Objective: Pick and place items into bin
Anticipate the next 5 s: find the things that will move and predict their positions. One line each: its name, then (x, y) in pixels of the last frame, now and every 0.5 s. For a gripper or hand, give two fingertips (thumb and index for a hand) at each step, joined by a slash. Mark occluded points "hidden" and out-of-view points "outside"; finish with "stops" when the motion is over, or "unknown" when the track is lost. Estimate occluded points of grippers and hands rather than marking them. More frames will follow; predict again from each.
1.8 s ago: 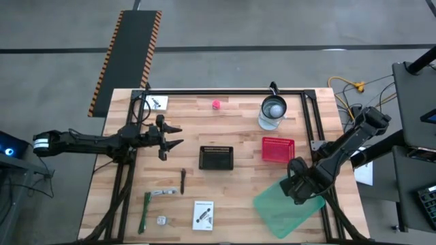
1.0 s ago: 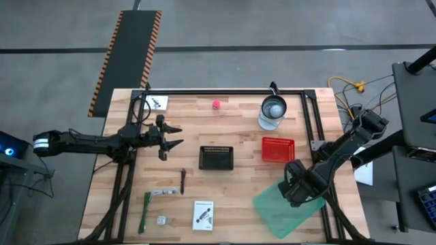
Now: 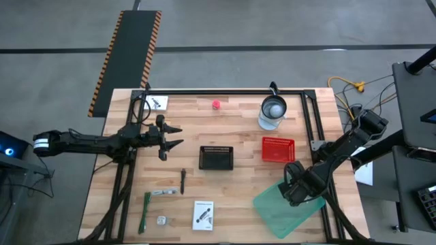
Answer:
robot's right gripper: (297, 185)/(297, 185) (297, 184)/(297, 184) (297, 184)/(297, 184) (297, 186)/(298, 186) (296, 188)/(300, 185) (286, 190)/(289, 187) (272, 187)/(273, 183) (256, 188)/(257, 184) (250, 191)/(250, 186) (245, 186)/(244, 176) (243, 183)/(242, 173)

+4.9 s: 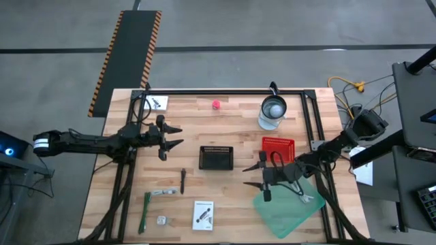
robot's right gripper: (243, 183)/(242, 172) (242, 181)/(241, 171) (238, 166)/(238, 156) (236, 160)/(237, 150) (235, 148)/(237, 139) (231, 138)/(236, 127) (231, 130)/(238, 120) (227, 127)/(234, 118) (218, 121)/(225, 111) (209, 120)/(214, 111) (212, 105)/(219, 98)

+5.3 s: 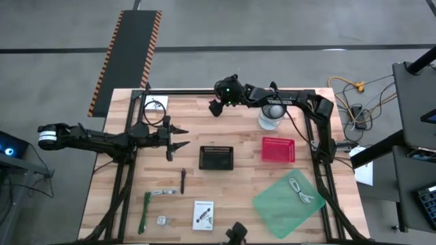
human hand: outside (236, 242)/(243, 235) (236, 240)/(244, 234) (236, 238)/(244, 233) (236, 235)/(244, 230) (237, 234)/(245, 229) (236, 235)/(245, 230) (236, 233)/(245, 229) (236, 232)/(242, 225) (236, 231)/(240, 222) (233, 230)/(233, 221)
robot's right gripper: (210, 102)/(217, 95) (211, 103)/(217, 95) (211, 107)/(217, 98) (213, 109)/(219, 101) (216, 107)/(221, 98) (214, 105)/(219, 96) (215, 106)/(220, 97) (216, 108)/(221, 100) (216, 109)/(220, 100) (219, 110)/(219, 100) (217, 112)/(214, 103)

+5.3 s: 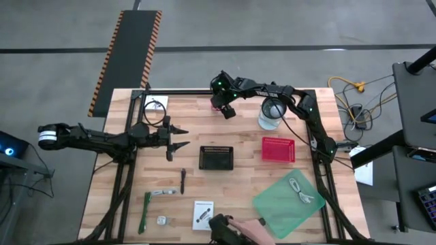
human hand: (232, 229)/(228, 220) (231, 228)/(229, 220) (233, 229)/(231, 222) (234, 229)/(233, 223) (236, 229)/(235, 224) (236, 229)/(236, 224) (237, 230)/(236, 225) (237, 231)/(237, 226) (237, 232)/(238, 229) (234, 231)/(241, 234) (235, 230)/(241, 230)
robot's right gripper: (215, 110)/(212, 101) (215, 108)/(212, 101) (216, 108)/(214, 103) (216, 106)/(215, 104) (218, 105)/(218, 104) (218, 106)/(218, 105) (218, 106)/(218, 105) (218, 105)/(218, 105) (219, 105)/(219, 105) (220, 106)/(220, 105) (218, 103)/(218, 100)

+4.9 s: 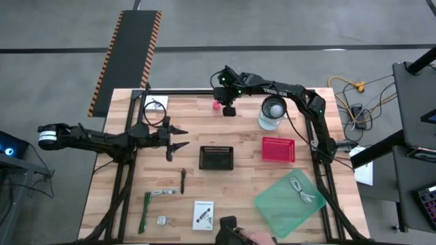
small pink block: (217, 105) (217, 105) (217, 105) (218, 106) (219, 108) (219, 108) (219, 108) (219, 108) (219, 110) (219, 120) (220, 123)
human hand: (234, 230)/(241, 232) (235, 231)/(239, 224) (235, 229)/(236, 220) (237, 230)/(238, 223) (238, 232)/(240, 226) (237, 230)/(238, 223) (237, 230)/(238, 223) (238, 230)/(239, 224) (239, 231)/(241, 225) (240, 232)/(243, 225) (239, 232)/(247, 226)
robot's right gripper: (218, 103)/(218, 102) (217, 107)/(216, 100) (217, 107)/(216, 100) (217, 107)/(216, 101) (220, 110)/(219, 107) (220, 108)/(219, 102) (218, 109)/(217, 104) (220, 109)/(219, 106) (221, 109)/(220, 105) (223, 112)/(223, 108) (225, 106)/(226, 100)

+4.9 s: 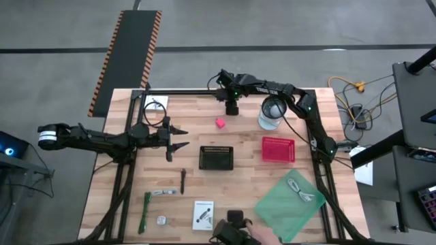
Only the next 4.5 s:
human hand: (240, 229)/(247, 223) (235, 240)/(247, 242) outside outside outside outside outside outside outside outside
robot's right gripper: (226, 105)/(226, 99) (223, 116)/(227, 110) (216, 126)/(220, 120) (218, 126)/(223, 120) (218, 123)/(222, 117) (218, 127)/(222, 121) (218, 127)/(221, 121) (218, 126)/(221, 122) (216, 127)/(219, 123) (213, 127)/(215, 122)

